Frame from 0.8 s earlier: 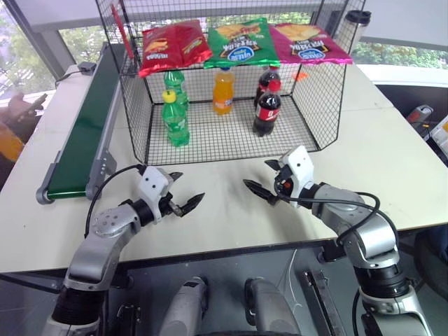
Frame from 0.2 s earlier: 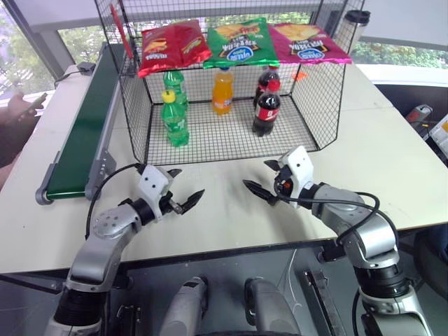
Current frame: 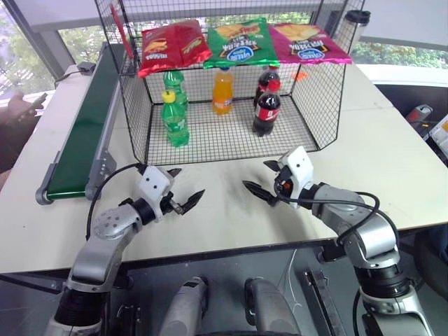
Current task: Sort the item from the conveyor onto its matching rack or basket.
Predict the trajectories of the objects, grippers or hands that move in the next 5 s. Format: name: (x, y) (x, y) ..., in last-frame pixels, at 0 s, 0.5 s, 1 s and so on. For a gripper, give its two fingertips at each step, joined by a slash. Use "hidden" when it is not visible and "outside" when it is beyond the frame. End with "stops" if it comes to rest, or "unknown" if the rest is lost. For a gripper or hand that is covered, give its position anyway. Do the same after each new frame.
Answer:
orange soda bottle with blue cap: hidden hidden (54, 64) (93, 53) (86, 67) (78, 86) (67, 110) (52, 136) (40, 135) (124, 142) (202, 162)
left gripper: (182, 168)/(206, 189) (176, 166)/(201, 185) (133, 157)/(162, 170) (71, 156)/(106, 159) (46, 162)/(81, 160) (38, 165)/(74, 163) (39, 162)/(74, 160) (49, 157)/(83, 157) (50, 142)/(83, 140) (131, 148)/(158, 155) (206, 169)/(225, 185)
right gripper: (262, 162)/(242, 181) (262, 160)/(241, 180) (256, 157)/(237, 181) (242, 151)/(226, 181) (230, 152)/(217, 184) (229, 158)/(217, 191) (230, 160)/(219, 192) (232, 160)/(220, 192) (233, 161)/(221, 193) (234, 157)/(220, 188) (234, 152)/(220, 183)

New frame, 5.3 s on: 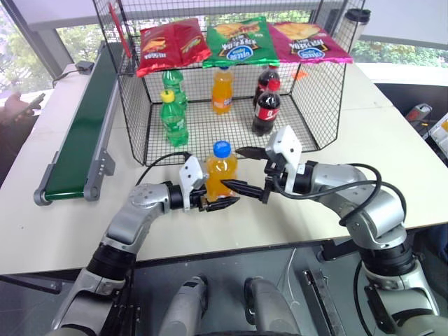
orange soda bottle with blue cap: (221, 174) (227, 172) (227, 169) (230, 167) (234, 149) (236, 119) (224, 113) (230, 116) (233, 116) stops
left gripper: (227, 179)/(240, 198) (232, 178)/(246, 197) (232, 176)/(247, 194) (223, 169)/(242, 197) (193, 159)/(213, 180) (174, 152)/(201, 168) (169, 155)/(198, 169) (171, 156)/(200, 169) (173, 157)/(202, 171) (178, 156)/(206, 171) (176, 166)/(199, 183)
right gripper: (234, 150)/(220, 181) (234, 150)/(218, 178) (234, 155)/(221, 176) (235, 152)/(223, 172) (239, 137)/(226, 152) (245, 109)/(227, 118) (234, 105)/(215, 113) (239, 106)/(221, 114) (243, 94)/(216, 104) (256, 111)/(228, 127) (253, 170)/(238, 194)

